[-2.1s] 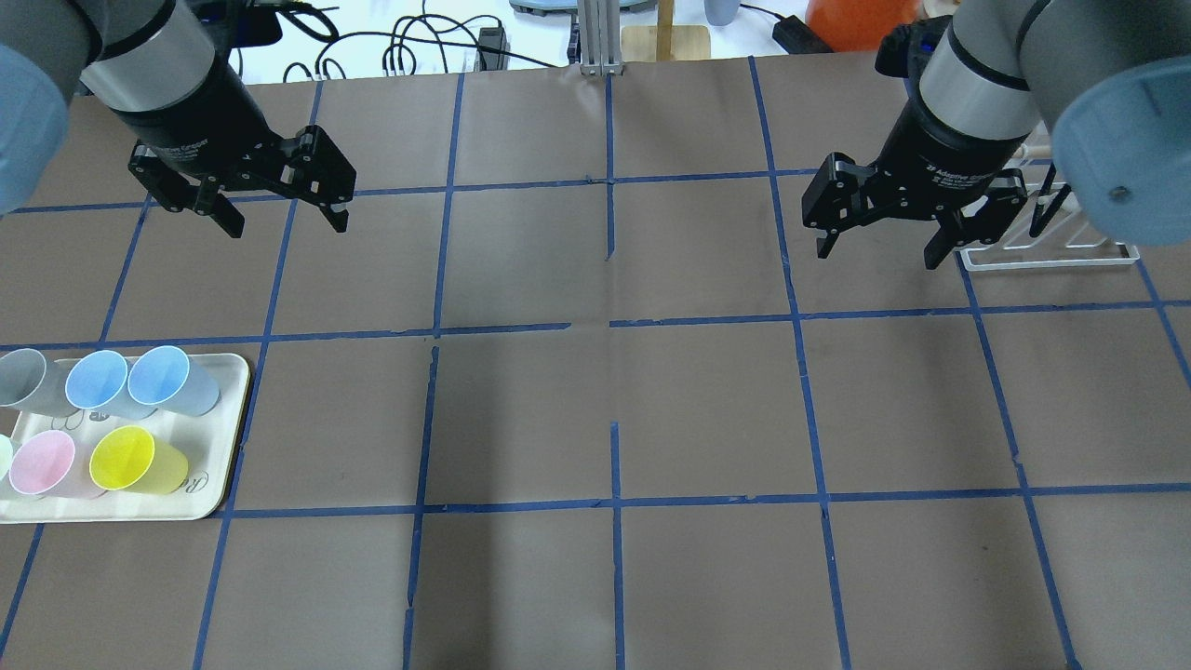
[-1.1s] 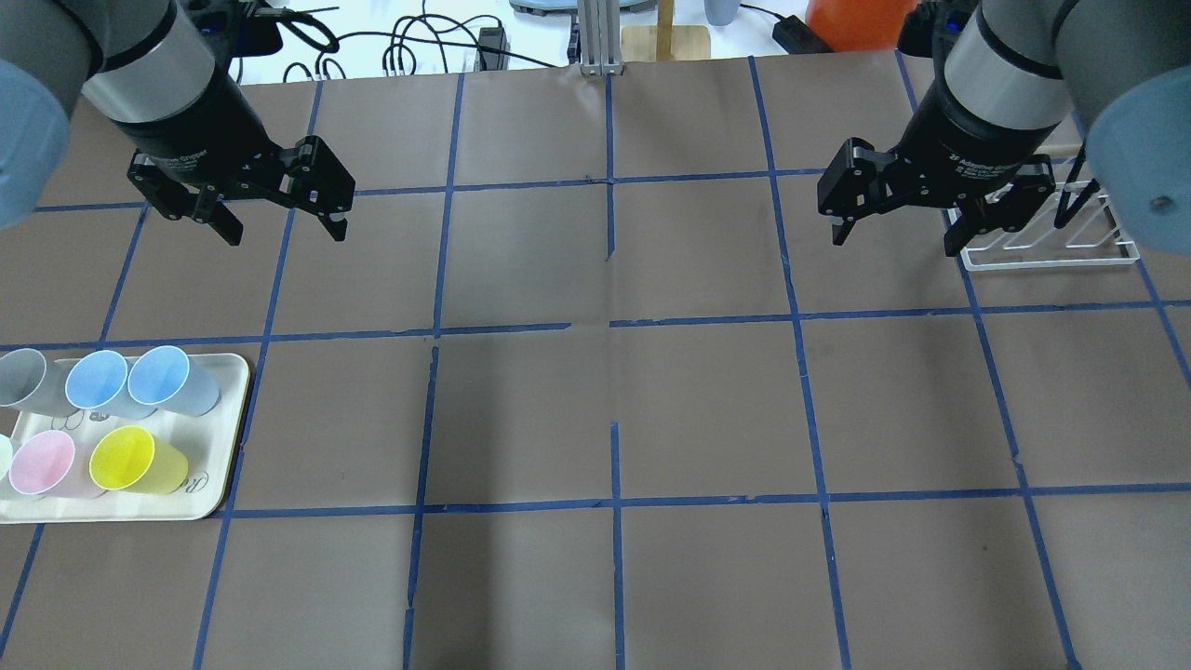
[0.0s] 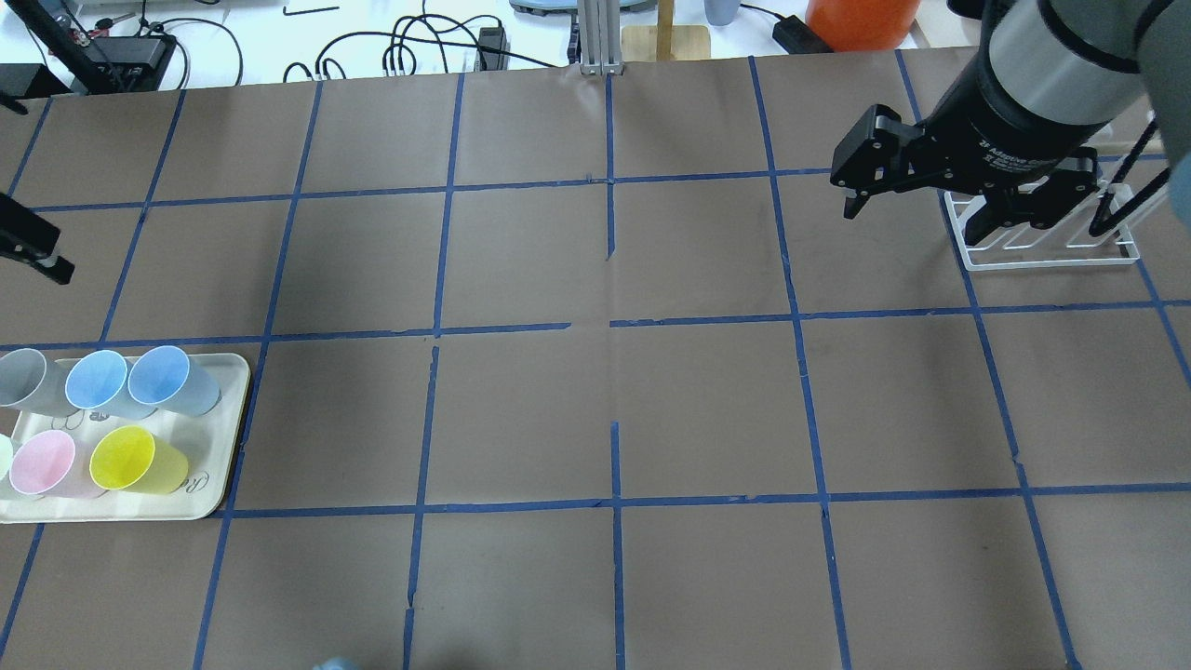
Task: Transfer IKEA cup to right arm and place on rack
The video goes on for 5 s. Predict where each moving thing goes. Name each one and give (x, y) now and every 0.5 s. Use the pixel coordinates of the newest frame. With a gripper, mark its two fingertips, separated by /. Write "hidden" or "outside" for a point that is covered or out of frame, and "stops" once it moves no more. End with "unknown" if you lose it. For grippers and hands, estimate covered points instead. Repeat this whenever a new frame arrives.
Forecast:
grey plastic cup: (35, 381) (35, 381) (35, 381) (35, 381) (35, 381) (33, 381) (15, 364) (4, 335) (37, 295) (100, 262) (168, 248)
robot's left gripper: outside/(56, 280) outside outside outside/(1, 375) outside/(17, 381) outside/(9, 390) outside outside outside (88, 255)/(91, 255) (154, 252)/(157, 252)
robot's right gripper: (854, 207)/(963, 232) (851, 202)/(959, 228) (852, 201)/(959, 227) (854, 203)/(962, 228) (844, 229)/(952, 256) (819, 227)/(919, 257) (775, 146)/(852, 202) (702, 65)/(750, 142) (638, 79)/(666, 160) (603, 86)/(621, 166) (595, 107)/(610, 184)

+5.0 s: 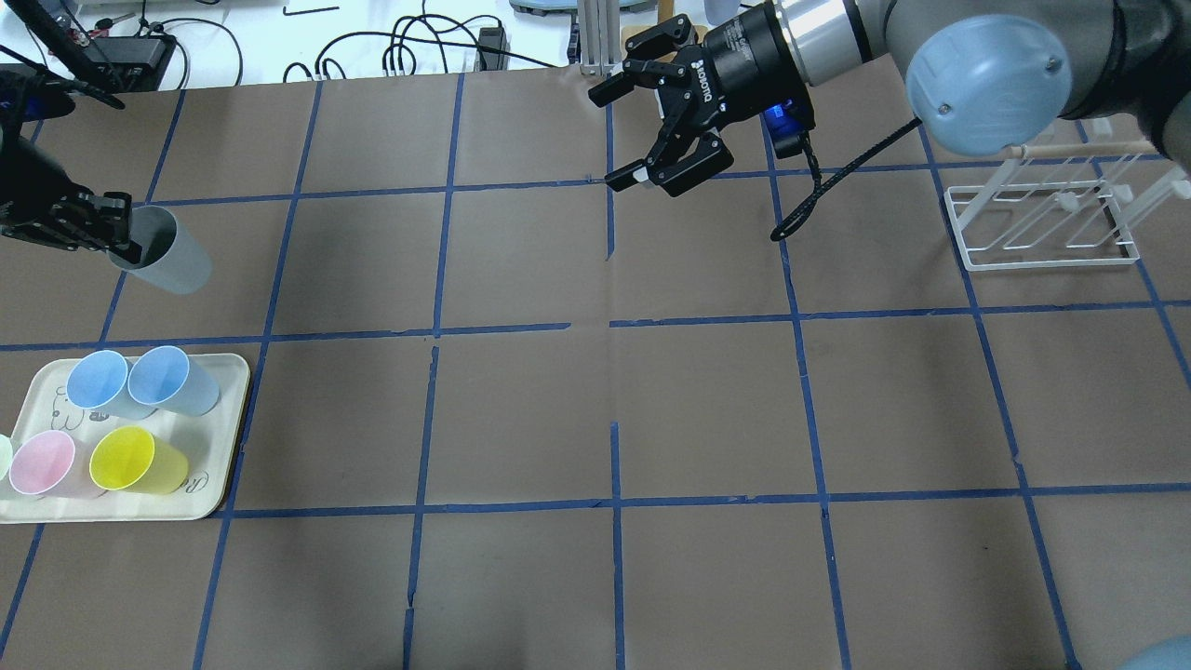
grey plastic cup: (162, 249) (270, 215) (357, 180) (384, 149) (428, 112) (497, 106) (519, 103) (519, 99) stops
robot's left gripper: (150, 253)/(153, 253) (245, 227)/(247, 226) (336, 200)/(337, 199) (360, 175)/(362, 173) (414, 137)/(415, 135) (501, 132)/(501, 130) (512, 129)/(512, 127) (512, 128)/(512, 126) (512, 127)/(512, 125) (512, 135)/(513, 118) (498, 157)/(499, 92)
robot's right gripper: (595, 107)/(610, 183) (596, 111)/(611, 187) (596, 115)/(611, 190) (591, 112)/(605, 187) (578, 107)/(591, 184) (568, 94)/(579, 170) (563, 82)/(572, 158) (559, 63)/(566, 141) (534, 67)/(540, 148) (518, 82)/(522, 143) (537, 71)/(540, 130)

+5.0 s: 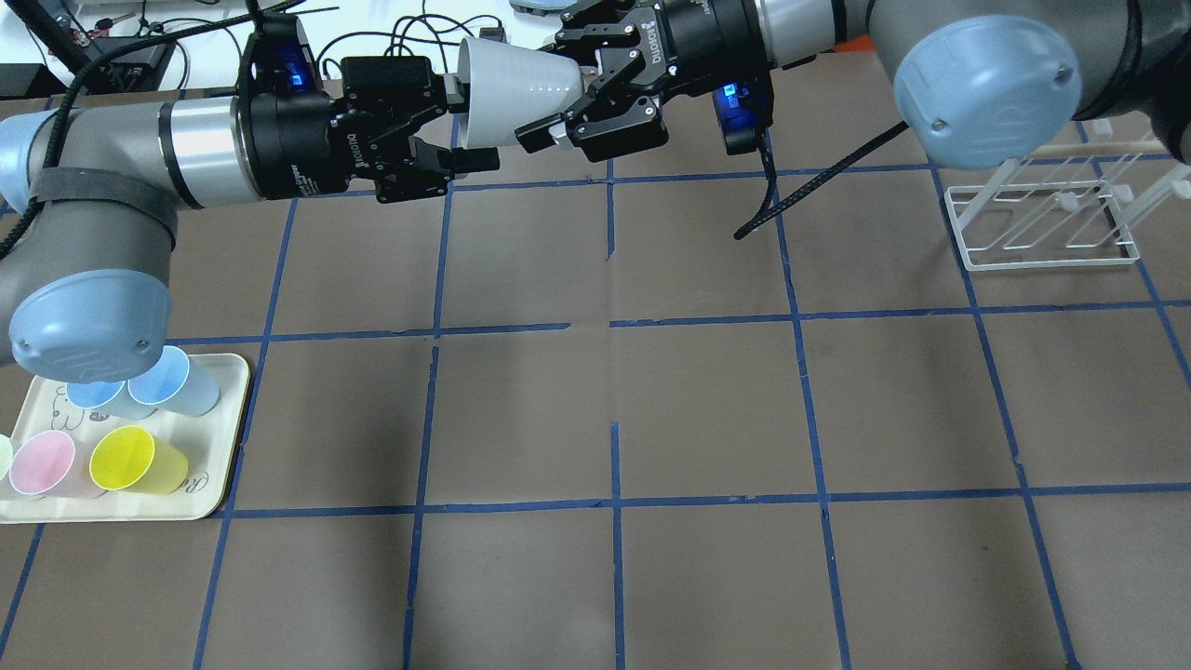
grey plastic cup: (521, 93) (609, 125) (698, 156) (787, 190) (935, 198) (1069, 195) (1101, 183) (1097, 188) (1093, 192) stops
robot's left gripper: (499, 156)/(500, 94) (483, 170)/(490, 92) (395, 222)/(442, 166) (272, 238)/(348, 198) (216, 233)/(313, 213) (220, 214)/(319, 200) (235, 182)/(331, 171) (240, 189)/(336, 179) stops
robot's right gripper: (534, 71)/(537, 131) (605, 91)/(608, 147) (694, 127)/(703, 181) (787, 167)/(806, 219) (916, 179)/(952, 225) (1055, 172)/(1107, 212) (1097, 155)/(1149, 193) (1094, 164)/(1144, 199) (1086, 163)/(1133, 198) stops

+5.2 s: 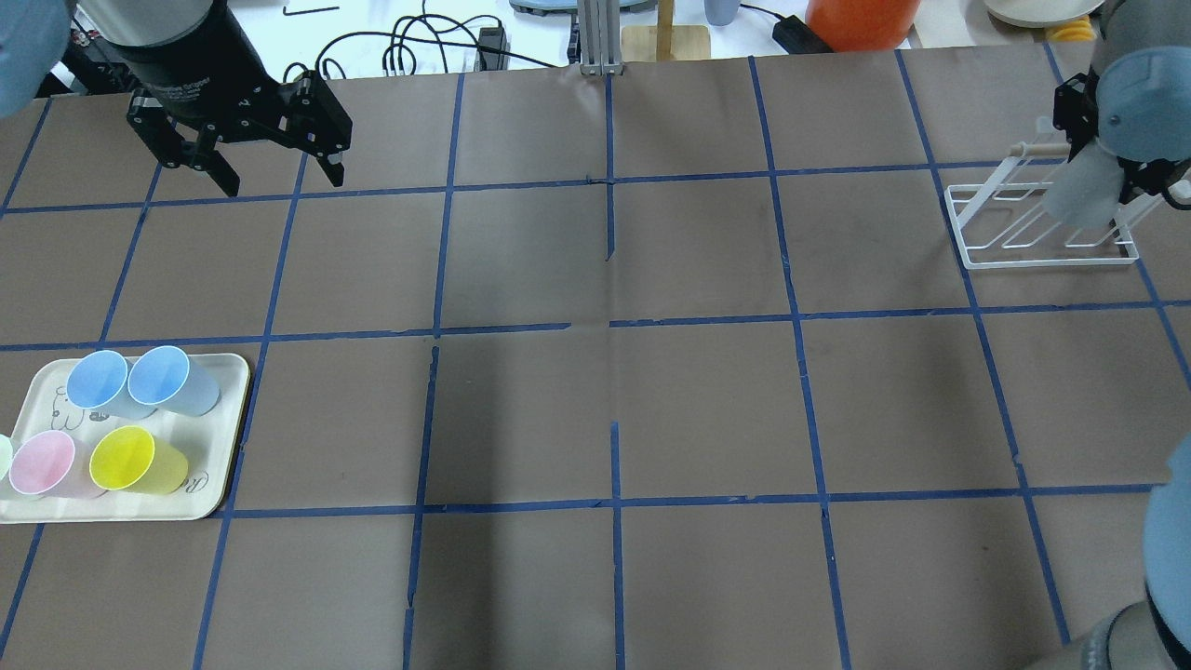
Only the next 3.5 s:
grey plastic cup: (1083, 190) (1079, 194) (1062, 213) (1051, 224) stops
robot's right gripper: (1082, 161)/(1127, 196) (1081, 164)/(1127, 198) (1081, 154)/(1143, 199) (1080, 146)/(1150, 192) (1010, 162)/(1100, 204) (901, 173)/(1002, 202) (858, 237)/(968, 248) (837, 266)/(941, 273)

